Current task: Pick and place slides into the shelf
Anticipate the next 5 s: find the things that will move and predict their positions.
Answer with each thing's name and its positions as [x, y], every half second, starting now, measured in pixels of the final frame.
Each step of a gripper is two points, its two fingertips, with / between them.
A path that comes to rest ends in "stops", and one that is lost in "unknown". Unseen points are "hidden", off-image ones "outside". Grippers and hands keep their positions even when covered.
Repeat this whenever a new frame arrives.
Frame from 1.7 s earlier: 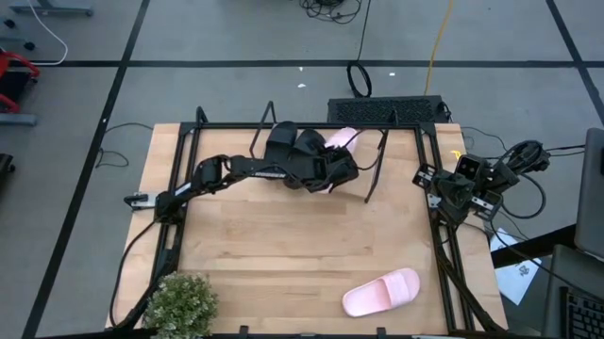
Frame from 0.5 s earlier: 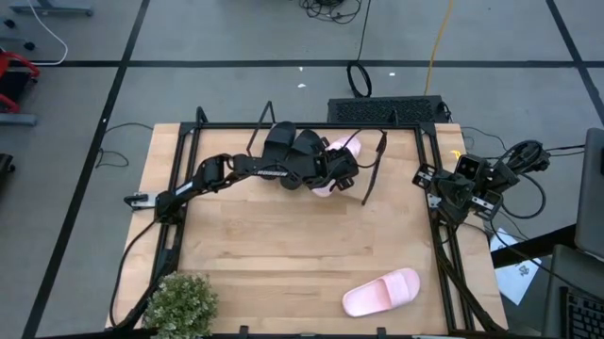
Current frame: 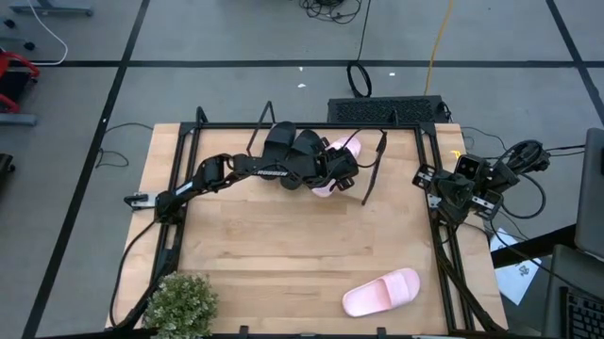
robot's left gripper: [337, 153]/[342, 159] [335, 150]/[339, 155] [334, 148]/[336, 152] [334, 148]/[336, 152] [336, 150]/[339, 156] [336, 149]/[341, 159] [332, 155]/[337, 165] [319, 142]/[325, 153] [299, 138]/[307, 150] [289, 162]/[295, 176] [288, 169]/[294, 183]
robot's right gripper: [437, 183]/[433, 181] [437, 182]/[433, 181] [437, 182]/[433, 181] [437, 182]/[433, 181] [437, 182]/[433, 180] [437, 182]/[433, 181] [438, 182]/[434, 180] [425, 208]/[422, 206] [398, 277]/[396, 276] [385, 309]/[385, 309] [386, 312]/[386, 312]

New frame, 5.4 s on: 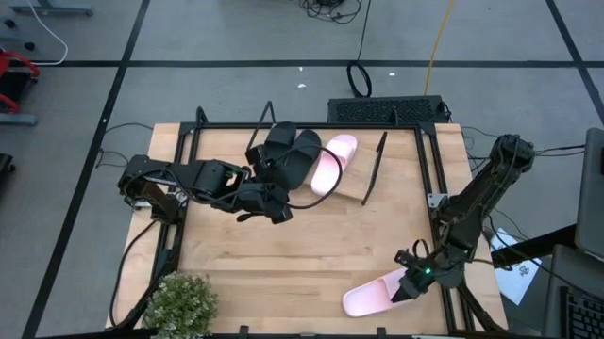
robot's left gripper: [288, 169]/[294, 183] [288, 171]/[294, 185] [288, 169]/[294, 183] [288, 169]/[294, 183] [288, 169]/[294, 183] [288, 169]/[294, 183] [288, 171]/[294, 185] [289, 174]/[294, 188] [288, 180]/[293, 194] stops
robot's right gripper: [392, 304]/[393, 304] [411, 276]/[412, 275] [419, 279]/[420, 278] [416, 284]/[420, 281] [412, 293]/[416, 288] [397, 293]/[400, 290] [383, 276]/[382, 277] [381, 274]/[378, 264] [375, 307]/[382, 297] [398, 306]/[408, 300] [386, 303]/[396, 298]

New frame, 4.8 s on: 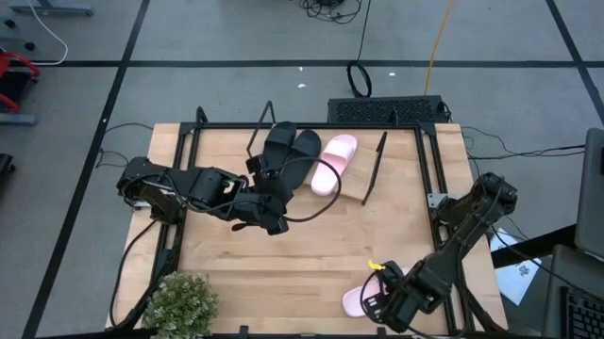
pink slide sandal: [381, 293] [381, 293] [381, 293] [381, 293] [381, 293] [381, 293] [381, 293] [383, 294] [385, 294] [370, 283] [351, 244]
robot's left gripper: [288, 180]/[293, 195] [289, 180]/[293, 194] [289, 179]/[293, 194] [289, 178]/[293, 193] [289, 178]/[293, 193] [289, 178]/[293, 193] [289, 178]/[293, 193] [289, 178]/[293, 193] [289, 178]/[293, 193] [288, 174]/[292, 188] [283, 167]/[289, 181]
robot's right gripper: [383, 308]/[394, 303] [385, 302]/[396, 298] [390, 298]/[401, 294] [390, 300]/[400, 296] [388, 301]/[399, 297] [386, 299]/[396, 296] [391, 298]/[400, 296] [394, 297]/[399, 296] [410, 296]/[410, 296] [391, 284]/[391, 284] [360, 242]/[360, 242]

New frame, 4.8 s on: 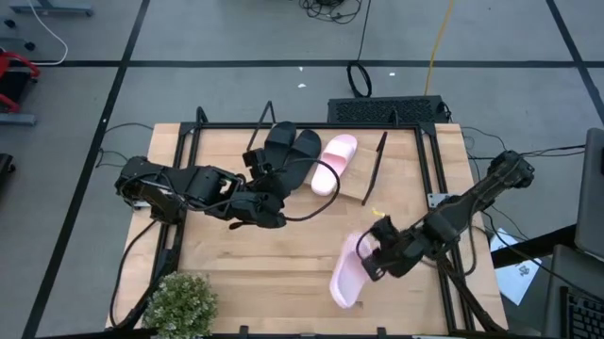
pink slide sandal: [351, 269] [351, 205] [352, 155] [355, 160] [359, 164] [359, 164] [355, 162] [352, 161] [352, 160] [357, 158] [361, 161]
robot's left gripper: [286, 171]/[291, 186] [283, 160]/[290, 175] [286, 147]/[295, 161] [286, 138]/[296, 151] stops
robot's right gripper: [371, 265]/[371, 265] [358, 185]/[358, 185] [361, 142]/[361, 142] [365, 149]/[365, 149] [366, 152]/[366, 152] [369, 152]/[369, 152] [365, 152]/[365, 152] [356, 152]/[356, 152] [360, 150]/[360, 150] [368, 149]/[368, 149] [375, 152]/[375, 152]

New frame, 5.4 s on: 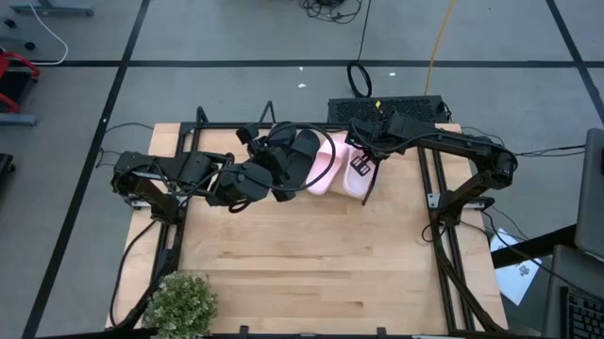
pink slide sandal: [361, 161] [363, 168] [363, 170] stops
robot's right gripper: [374, 153]/[374, 153] [373, 161]/[373, 161] [374, 162]/[374, 162] [374, 166]/[374, 166] [375, 165]/[375, 165] [375, 159]/[375, 159] [376, 160]/[376, 160] [379, 161]/[379, 161] [379, 161]/[379, 161] [377, 162]/[377, 162] [374, 163]/[376, 160]

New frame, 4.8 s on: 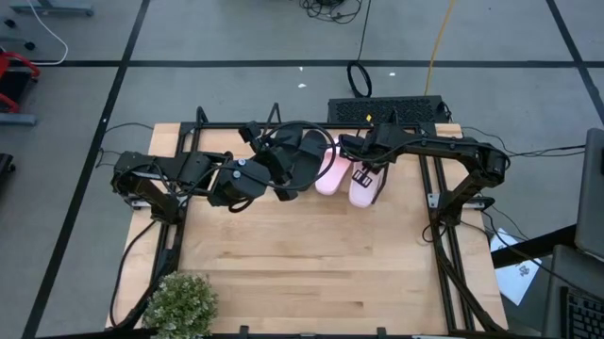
robot's left gripper: [291, 135]/[300, 150] [292, 136]/[300, 150] [287, 134]/[295, 149] [251, 130]/[260, 146] [201, 157]/[203, 172] [210, 204]/[207, 219] [231, 232]/[226, 246] [223, 200]/[219, 213] [225, 208]/[220, 220] [226, 209]/[221, 221] [229, 213]/[225, 225]
robot's right gripper: [376, 163]/[376, 161] [373, 164]/[376, 159] [362, 165]/[366, 160] [337, 156]/[341, 150] [374, 142]/[377, 135] [406, 183]/[403, 176] [388, 204]/[385, 197] [410, 199]/[406, 192] [407, 209]/[403, 203] [393, 215]/[389, 209] [397, 229]/[392, 224]

